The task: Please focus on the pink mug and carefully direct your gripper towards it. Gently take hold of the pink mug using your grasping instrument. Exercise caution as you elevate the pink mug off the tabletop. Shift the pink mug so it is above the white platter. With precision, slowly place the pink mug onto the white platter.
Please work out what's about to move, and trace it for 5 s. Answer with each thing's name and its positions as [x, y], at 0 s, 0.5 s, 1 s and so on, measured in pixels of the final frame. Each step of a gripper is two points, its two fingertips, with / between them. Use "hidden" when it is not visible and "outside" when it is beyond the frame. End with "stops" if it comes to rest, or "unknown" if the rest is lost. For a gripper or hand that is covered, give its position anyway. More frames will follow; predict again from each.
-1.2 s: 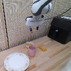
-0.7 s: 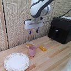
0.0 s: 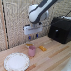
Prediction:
pink mug: [32, 51] [32, 51] [32, 51] [32, 51] [32, 51] [32, 51] [32, 50] [32, 46] [30, 41] [25, 39] [20, 44]
gripper: [37, 37]/[31, 38] [38, 40]/[32, 42] [39, 44]/[33, 46] [39, 47]/[33, 48] [39, 49]/[33, 50] [38, 49]/[34, 50] [36, 49]/[35, 49] [35, 46]/[35, 46] [34, 40]/[34, 40] [28, 37]/[28, 37] [23, 41]/[22, 41]

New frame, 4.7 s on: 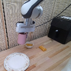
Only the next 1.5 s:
pink mug: [22, 38] [18, 47] [17, 56] [17, 58]
gripper: [26, 37]/[25, 37] [21, 45]/[21, 45] [20, 54]/[20, 54] [20, 57]/[20, 57]

